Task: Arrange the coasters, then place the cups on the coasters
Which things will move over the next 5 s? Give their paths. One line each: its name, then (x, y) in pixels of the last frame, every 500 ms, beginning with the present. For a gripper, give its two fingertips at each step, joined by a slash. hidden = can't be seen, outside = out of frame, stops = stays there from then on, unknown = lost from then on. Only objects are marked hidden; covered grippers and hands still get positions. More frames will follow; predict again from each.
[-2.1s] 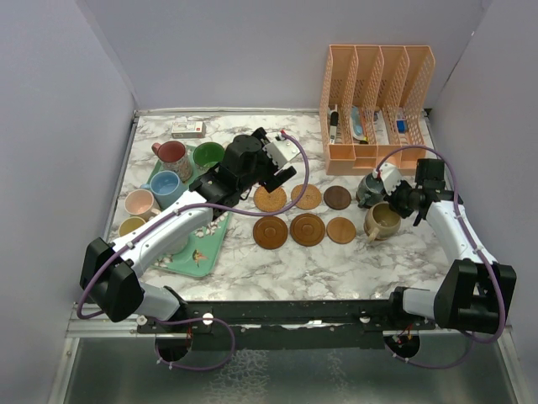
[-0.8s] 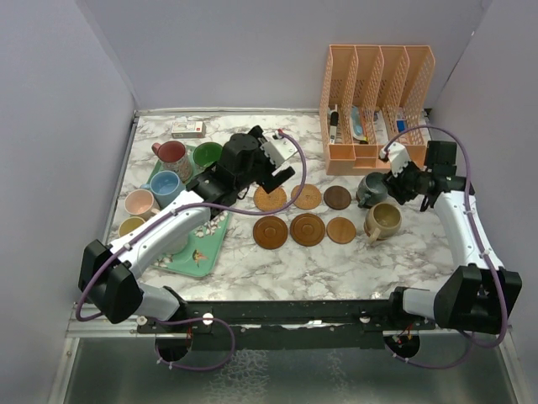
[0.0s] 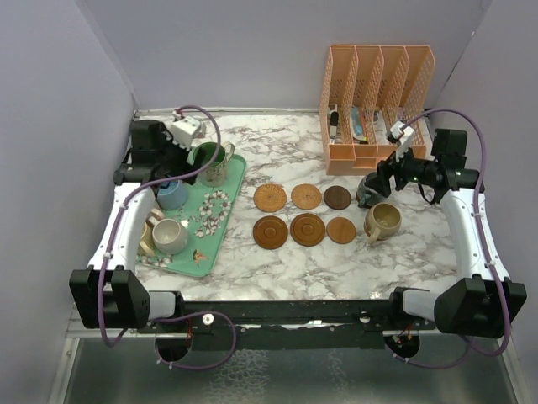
blue mug: (169, 190) (169, 190) (169, 190) (170, 191) (182, 203) (198, 210) (206, 213) (206, 213) (207, 213) (211, 209) (224, 197)
robot's left gripper: (174, 152)/(201, 168) (136, 171)/(164, 178) (147, 172)/(164, 177) (154, 183)/(171, 189) (169, 192)/(185, 197) (187, 197)/(201, 202) (192, 189)/(206, 200) (204, 193)/(208, 202) (206, 196)/(207, 199) (204, 192)/(206, 194) (215, 182)/(216, 184)
robot's right gripper: (365, 182)/(379, 166) (353, 186)/(366, 172) (352, 186)/(364, 172) (352, 188)/(364, 175) (351, 189)/(363, 176) (351, 189)/(363, 176) (351, 189)/(363, 176) (352, 189)/(364, 177) (352, 190)/(364, 178) (352, 189)/(364, 178) (349, 180)/(359, 170)

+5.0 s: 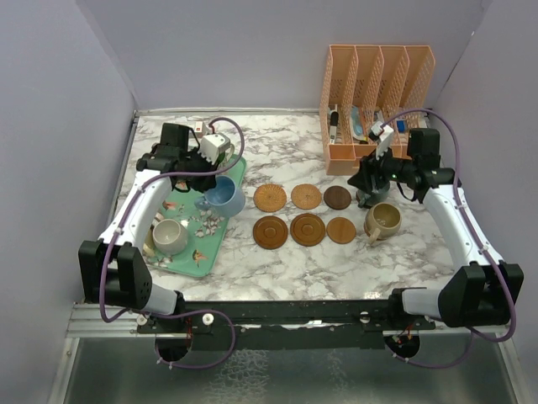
blue mug: (224, 197) (250, 182) (263, 179) (277, 186) (292, 190) (304, 191) stops
robot's left gripper: (214, 183)/(216, 184) (238, 167)/(240, 169) (251, 165)/(253, 167) (270, 173)/(272, 175) (282, 175)/(284, 177) (297, 174)/(299, 175) stops
robot's right gripper: (349, 180)/(359, 170) (352, 184)/(365, 175) (357, 183)/(371, 174) (357, 183)/(371, 174) (362, 184)/(377, 175) (364, 182)/(380, 173) stops

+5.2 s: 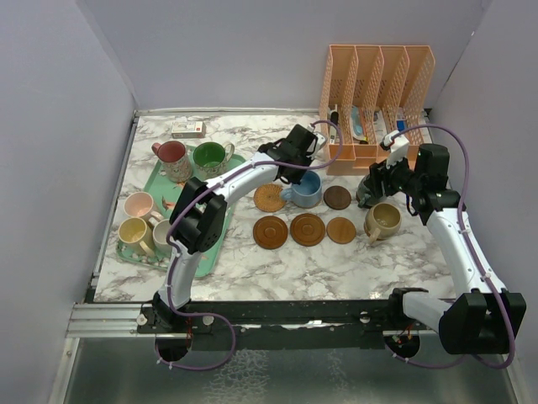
robot's left gripper: (295, 177)/(297, 178) (295, 177)/(297, 178) (297, 169)/(305, 175) (285, 171)/(303, 187) (287, 180)/(301, 202) (288, 180)/(300, 203) (287, 188)/(298, 209) (287, 196)/(296, 216) (287, 199)/(295, 219) stops
robot's right gripper: (365, 181)/(381, 172) (365, 181)/(381, 171) (365, 181)/(381, 171) (365, 181)/(381, 171) (365, 181)/(381, 172) (363, 182)/(377, 172) (350, 188)/(361, 179) (335, 187)/(344, 180) (319, 196)/(327, 190) (314, 197)/(321, 190) (315, 197)/(321, 190)

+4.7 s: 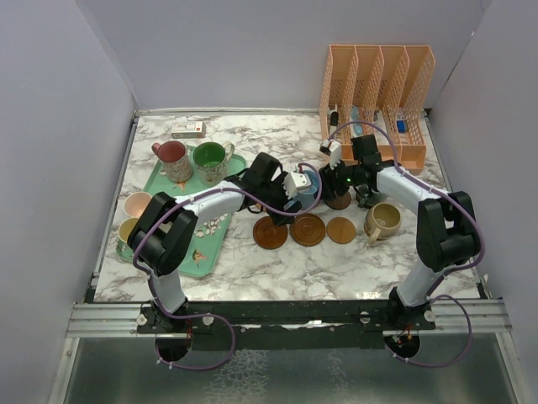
pale pink mug: (142, 206) (142, 206) (142, 206) (142, 206) (142, 206) (142, 206) (142, 206) (142, 206) (143, 207) (147, 206) (153, 204)
robot's left gripper: (287, 202)/(294, 222) (288, 205)/(295, 224) (289, 205)/(295, 225) (289, 206)/(295, 225) (290, 206)/(296, 225) (281, 186)/(288, 209) (225, 161)/(241, 181) (146, 178)/(171, 186) (123, 196)/(146, 201) (120, 209)/(138, 211) (132, 203)/(138, 203)
robot's right gripper: (314, 197)/(321, 190) (316, 194)/(323, 187) (319, 191)/(327, 183) (324, 186)/(332, 177) (324, 186)/(332, 177) (331, 179)/(341, 168) (336, 179)/(349, 167) (337, 179)/(349, 167) (336, 181)/(349, 169) stops

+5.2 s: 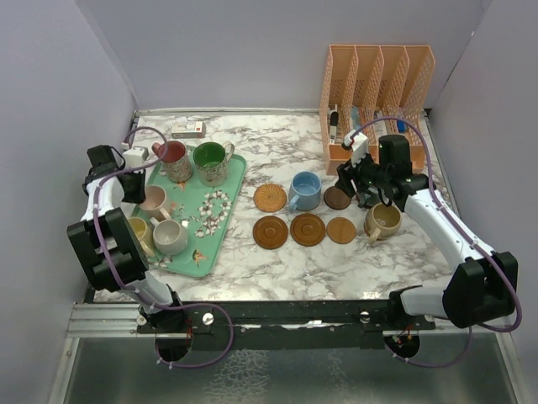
pale pink mug: (156, 203) (173, 201) (190, 201) (200, 204) (203, 202) (203, 202) (203, 202) (204, 201) (204, 201) (205, 200) (233, 198)
robot's left gripper: (142, 197)/(145, 197) (166, 189)/(169, 189) (181, 192)/(183, 193) (195, 191)/(196, 193) (192, 185)/(203, 196) (187, 194)/(198, 200) (190, 192)/(195, 194) (194, 187)/(197, 189) (191, 190)/(200, 195) (194, 193)/(196, 194) (225, 184)/(227, 185)

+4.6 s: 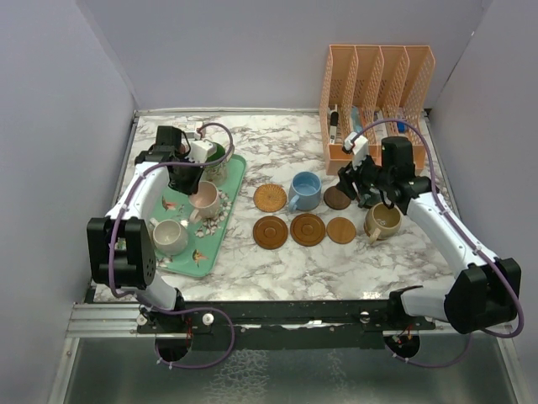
pale pink mug: (205, 200) (241, 195) (277, 183) (301, 187) (320, 194) (326, 199) (330, 210) (329, 211) (328, 212) (327, 213) (327, 216)
robot's left gripper: (196, 190)/(197, 191) (235, 182)/(237, 183) (275, 167)/(276, 168) (301, 170)/(302, 172) (319, 178)/(320, 180) (323, 185)/(324, 187) (328, 194)/(329, 196) (326, 195)/(327, 197) (326, 197)/(327, 198) (326, 198)/(327, 199) (326, 202)/(327, 203)
robot's right gripper: (336, 185)/(348, 172) (332, 195)/(339, 177) (335, 203)/(340, 181) (337, 205)/(339, 184) (342, 203)/(344, 182) (345, 208)/(346, 189) (342, 218)/(341, 199) (339, 230)/(337, 213) (336, 230)/(335, 215) (335, 227)/(334, 211) (332, 228)/(330, 213)

